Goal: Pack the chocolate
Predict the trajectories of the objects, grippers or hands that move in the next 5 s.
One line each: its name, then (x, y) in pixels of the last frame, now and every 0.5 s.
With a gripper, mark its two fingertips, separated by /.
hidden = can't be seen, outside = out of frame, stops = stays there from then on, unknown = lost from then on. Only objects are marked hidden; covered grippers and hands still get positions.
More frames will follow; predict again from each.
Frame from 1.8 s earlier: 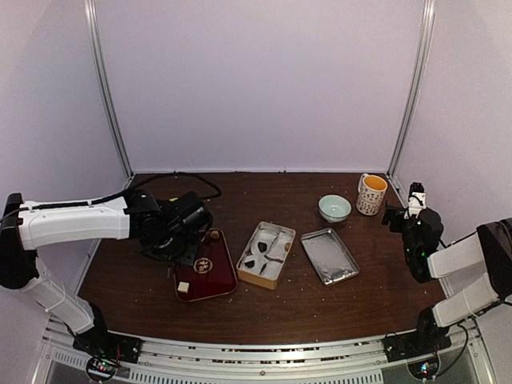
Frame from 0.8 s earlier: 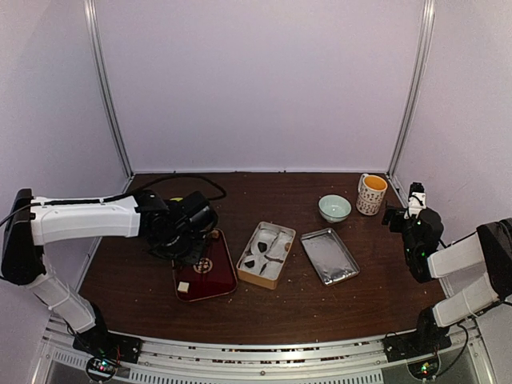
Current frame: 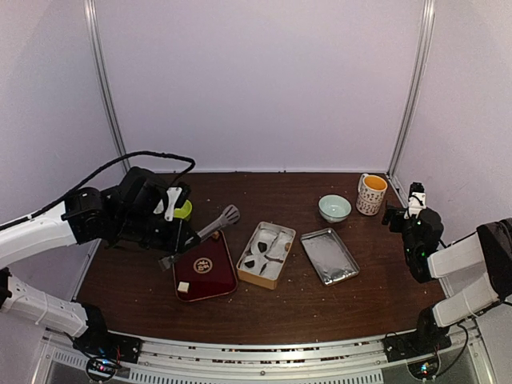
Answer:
metal tongs: (200, 238) (230, 269) (233, 273) (234, 273) (233, 271) (222, 252) (197, 251) (170, 255) (174, 263) (180, 268) (187, 273)
dark chocolate piece: (231, 216) (270, 257) (272, 265) (271, 269) (270, 273) stops
robot's left gripper: (192, 239)/(198, 240) (222, 269)/(227, 272) (227, 274)/(232, 277) (225, 273)/(233, 277) (223, 272)/(232, 277) (212, 252)/(221, 256) (178, 236)/(188, 238) (167, 254)/(177, 255) (169, 266)/(179, 268) (176, 277)/(185, 279) (179, 280)/(192, 283)

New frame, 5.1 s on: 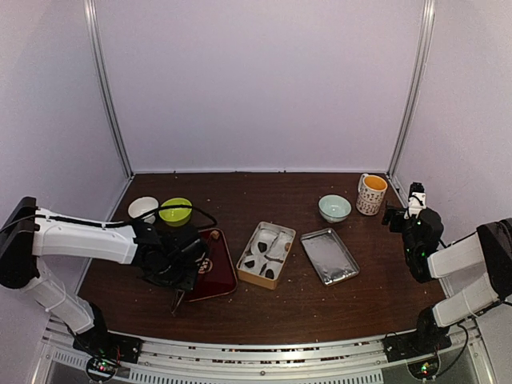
robot's left gripper: (178, 279)/(194, 282) (177, 274)/(192, 277) (179, 280)/(194, 284) (180, 275)/(202, 281) (171, 254)/(203, 262) (166, 230)/(196, 240) (171, 228)/(201, 240) (191, 229)/(219, 240) (221, 229)/(246, 238) (231, 231)/(255, 239) (233, 231)/(256, 239)
robot's right gripper: (388, 200)/(416, 203) (388, 200)/(416, 203) (388, 200)/(416, 203) (388, 201)/(416, 203) (388, 201)/(416, 203) (389, 200)/(417, 203) (406, 181)/(433, 194) (374, 207)/(400, 213) (328, 259)/(353, 252) (317, 281)/(333, 273) (316, 284)/(325, 279)

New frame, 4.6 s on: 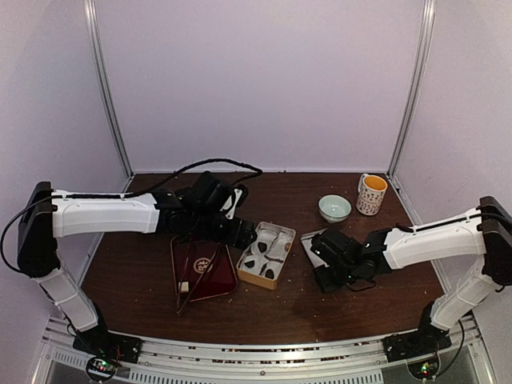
dark chocolate piece: (270, 274) (270, 274) (270, 274) (270, 274) (270, 274) (270, 274) (274, 275) (289, 279) (294, 280) stops
yellow tin box with paper cups: (266, 255) (266, 255) (266, 255) (266, 255) (266, 255) (266, 255) (270, 256) (284, 260) (288, 262) stops
bear-print tin lid: (330, 256) (329, 256) (329, 256) (331, 248) (332, 231) (331, 217) (330, 213) (321, 207) (307, 191) (299, 170) (289, 156)
robot's left gripper: (232, 230)/(256, 238) (233, 231)/(256, 239) (233, 232)/(255, 239) (235, 236)/(253, 241) (246, 237)/(252, 238) (243, 240)/(244, 240) (249, 247)/(250, 247) (266, 257)/(267, 257) (244, 213)/(257, 214) (252, 206)/(264, 206) (254, 177)/(260, 172)
robot's right gripper: (317, 281)/(331, 274) (316, 284)/(325, 279) (319, 282)/(323, 280) (324, 266)/(324, 266) (332, 248)/(332, 248) (336, 233)/(336, 233) (345, 224)/(345, 224) (337, 218)/(337, 218) (329, 205)/(329, 205) (326, 184)/(326, 184) (320, 164)/(320, 164)

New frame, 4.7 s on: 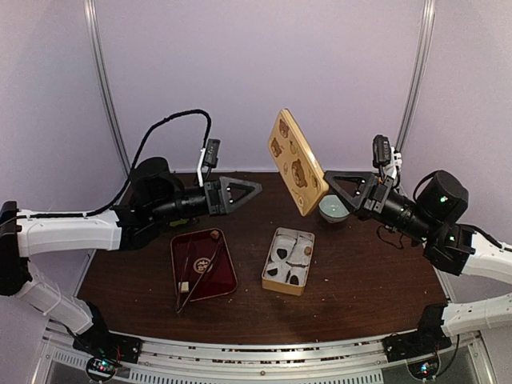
bear-print tin lid: (298, 162) (285, 153) (277, 146) (274, 141) (275, 145) (278, 159) (284, 181) (289, 200) (292, 210) (290, 232) (287, 248)
robot's left gripper: (252, 190)/(261, 188) (256, 169)/(260, 164) (259, 162)/(260, 158) (257, 156)/(257, 155) (247, 150)/(246, 149) (249, 162)/(249, 161) (257, 182)/(258, 181) (265, 198)/(265, 198) (270, 206)/(272, 205) (272, 227)/(278, 225) (270, 242)/(276, 240)
robot's right gripper: (326, 175)/(326, 175) (317, 163)/(317, 163) (310, 162)/(310, 162) (312, 158)/(312, 158) (309, 168)/(305, 171) (299, 180)/(300, 183) (297, 204)/(302, 204) (297, 215)/(309, 216) (306, 223)/(312, 224) (301, 243)/(306, 243) (296, 255)/(299, 256)

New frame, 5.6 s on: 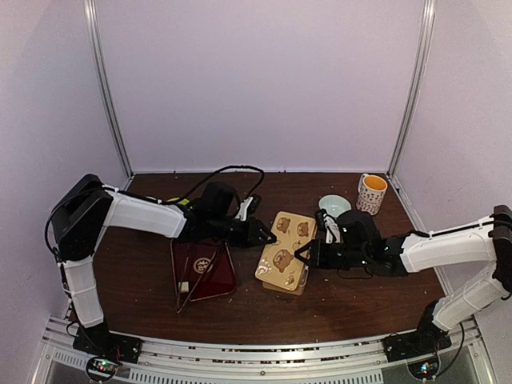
robot's left gripper: (270, 242)/(276, 241) (272, 240)/(278, 238) (274, 240)/(280, 238) (276, 238)/(282, 236) (266, 240)/(278, 238) (269, 241)/(282, 239) (266, 246)/(281, 245) (260, 233)/(278, 232) (259, 261)/(276, 263) (273, 285)/(288, 285) (280, 296)/(291, 296)
robot's right gripper: (297, 254)/(301, 254) (300, 251)/(306, 252) (304, 250)/(312, 251) (308, 251)/(319, 251) (305, 250)/(319, 250) (304, 246)/(317, 247) (303, 242)/(322, 242) (301, 223)/(321, 219) (294, 228)/(310, 224) (290, 229)/(305, 224) (290, 235)/(302, 232)

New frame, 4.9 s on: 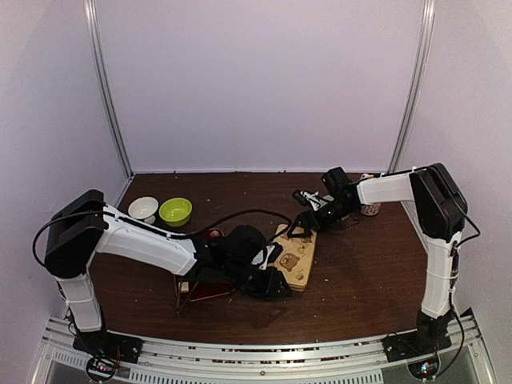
yellow tin box with paper cups: (290, 258) (290, 258) (290, 257) (290, 257) (290, 261) (293, 266) (292, 266) (293, 266) (297, 266) stops
robot's left gripper: (280, 295)/(291, 295) (282, 288)/(291, 287) (282, 286)/(290, 285) (278, 284)/(285, 283) (264, 288)/(272, 287) (255, 284)/(264, 283) (258, 270)/(267, 269) (257, 275)/(268, 274) (262, 272)/(270, 271) stops
robot's right gripper: (290, 235)/(302, 231) (290, 235)/(302, 232) (293, 234)/(302, 233) (295, 232)/(301, 232) (302, 238)/(308, 239) (309, 244)/(316, 246) (310, 244)/(316, 246) (310, 244)/(316, 246) (318, 247)/(322, 249) (319, 245)/(321, 247) (316, 247)/(324, 252)

